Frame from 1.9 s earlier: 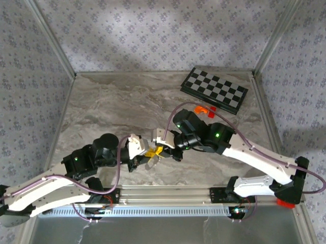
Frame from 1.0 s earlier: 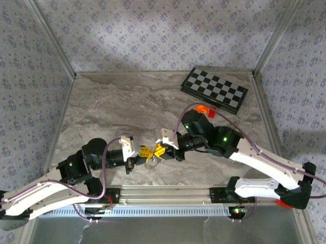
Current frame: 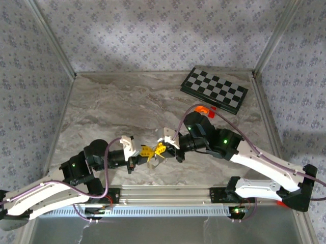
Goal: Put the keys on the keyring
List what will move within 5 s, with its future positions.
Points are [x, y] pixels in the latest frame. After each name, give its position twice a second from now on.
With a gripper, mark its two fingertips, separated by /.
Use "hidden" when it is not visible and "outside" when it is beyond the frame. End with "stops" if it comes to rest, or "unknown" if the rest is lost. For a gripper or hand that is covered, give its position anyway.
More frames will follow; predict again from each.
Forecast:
robot's left gripper: [153, 152]/[154, 152] [153, 151]/[153, 151] [152, 151]/[153, 152] [152, 153]/[152, 153] [153, 150]/[153, 150] [153, 151]/[153, 151] [153, 151]/[153, 151] [150, 145]/[153, 150] [152, 147]/[153, 151] [153, 151]/[153, 151] [153, 150]/[153, 150]

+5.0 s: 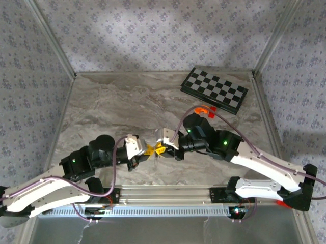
metal keyring plate with rings: [155, 163] [155, 163] [155, 163] [157, 162] [155, 163] [156, 163] [159, 162] [157, 162] [154, 164] [154, 164] [149, 165]

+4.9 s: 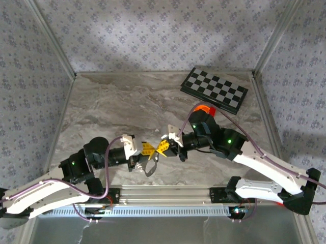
metal keyring plate with rings: [149, 165] [151, 165] [153, 163] [154, 163] [158, 163] [155, 163] stops
robot's right gripper: [158, 151]/[158, 150] [157, 152]/[157, 152] [157, 153]/[157, 153] [157, 153]/[157, 150] [157, 153]/[157, 150] [157, 153]/[157, 152] [155, 155]/[155, 155] stops

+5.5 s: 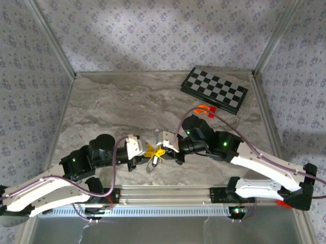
robot's left gripper: [153, 149]/[154, 152] [152, 152]/[152, 152] [148, 149]/[148, 149] [150, 150]/[150, 151] [151, 151]/[151, 151] [151, 151]/[151, 152] [153, 151]/[153, 152] stops
robot's right gripper: [156, 154]/[156, 154] [155, 154]/[155, 153] [155, 154]/[155, 150] [156, 154]/[156, 147] [155, 153]/[155, 148] [155, 152]/[155, 151] [155, 152]/[155, 151] [156, 152]/[156, 150] [157, 151]/[157, 148] stops

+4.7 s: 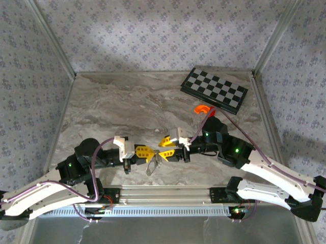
robot's left gripper: [155, 152]/[155, 152] [155, 152]/[155, 152] [155, 152]/[155, 152] [155, 152]/[155, 152] [152, 149]/[153, 152] [153, 152]/[154, 152] [151, 149]/[151, 149] [152, 148]/[152, 148] [153, 147]/[153, 147] [153, 146]/[153, 146] [154, 148]/[154, 148]
robot's right gripper: [160, 154]/[159, 146] [158, 154]/[158, 147] [156, 156]/[156, 150] [156, 155]/[156, 154] [155, 154]/[155, 153] [155, 154]/[155, 154] [156, 157]/[156, 150] [155, 158]/[154, 150] [154, 155]/[154, 151] [154, 153]/[154, 152] [156, 152]/[156, 152]

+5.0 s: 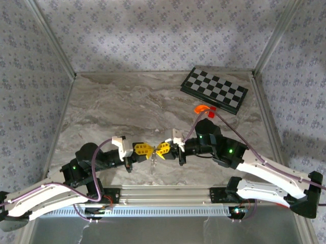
metal keyring plate with rings: [153, 162] [154, 162] [153, 163] [152, 161] [155, 144] [159, 128] [157, 121] [152, 122] [147, 122] [150, 127] [152, 132]
key with black tag: [155, 154] [155, 154] [153, 158] [151, 157] [153, 132] [156, 107] [156, 100] [155, 105] [154, 109] [159, 121] [162, 131]
robot's left gripper: [154, 148]/[154, 148] [154, 149]/[154, 149] [153, 152]/[153, 152] [151, 148]/[152, 151] [143, 137]/[151, 148] [133, 136]/[148, 150] [128, 136]/[143, 150] [125, 136]/[141, 149] stops
robot's right gripper: [156, 152]/[156, 152] [157, 152]/[157, 151] [157, 151]/[157, 150] [157, 148]/[157, 148] [158, 135]/[158, 135] [163, 117]/[163, 116] [151, 103]/[151, 103] [148, 109]/[148, 109] [154, 126]/[154, 125] [162, 146]/[162, 146] [162, 150]/[163, 150]

